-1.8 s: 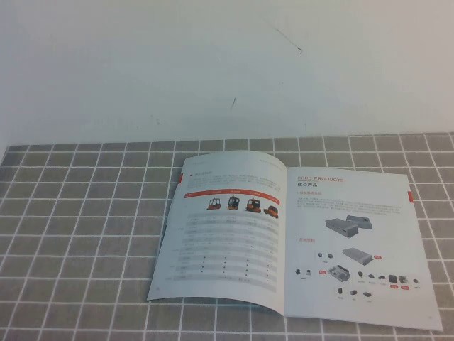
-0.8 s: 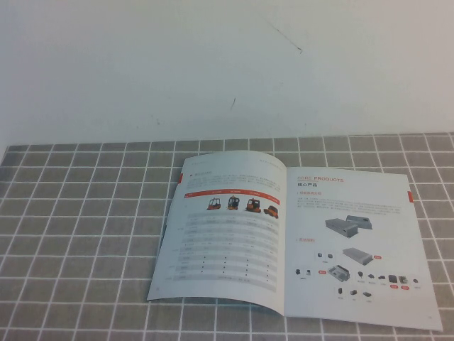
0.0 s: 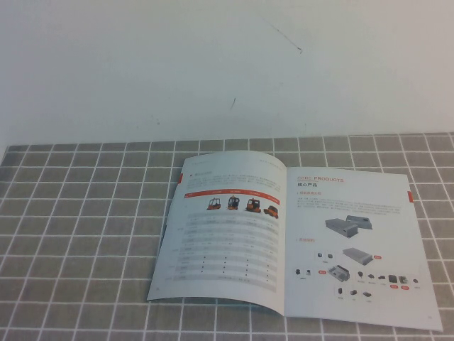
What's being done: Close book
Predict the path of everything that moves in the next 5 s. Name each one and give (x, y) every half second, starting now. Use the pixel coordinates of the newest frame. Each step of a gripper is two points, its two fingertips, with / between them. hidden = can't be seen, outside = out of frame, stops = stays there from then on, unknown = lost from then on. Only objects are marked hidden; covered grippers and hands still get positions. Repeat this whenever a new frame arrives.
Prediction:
white brochure book: (291, 239) (291, 239) (291, 239) (291, 239) (291, 239) (291, 239) (291, 239) (290, 238) (296, 235) (327, 231) (354, 231)
left gripper: outside outside (20, 293)/(21, 300) (65, 263)/(64, 271) (117, 230)/(116, 238) (149, 214)/(148, 222) (154, 223)/(153, 230) (165, 222)/(164, 229) (183, 225)/(182, 232) (233, 219)/(232, 226) (269, 202)/(269, 209)

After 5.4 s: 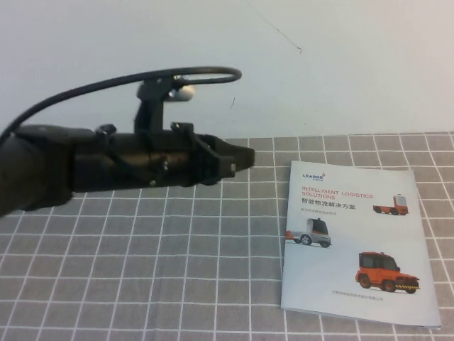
left gripper: (254, 153)/(253, 161) (51, 82)/(51, 91) (11, 145)/(23, 151) (21, 206)/(32, 212) (18, 213)/(30, 218) (14, 232)/(25, 237) (8, 282)/(19, 286) (5, 318)/(15, 321) outside outside outside

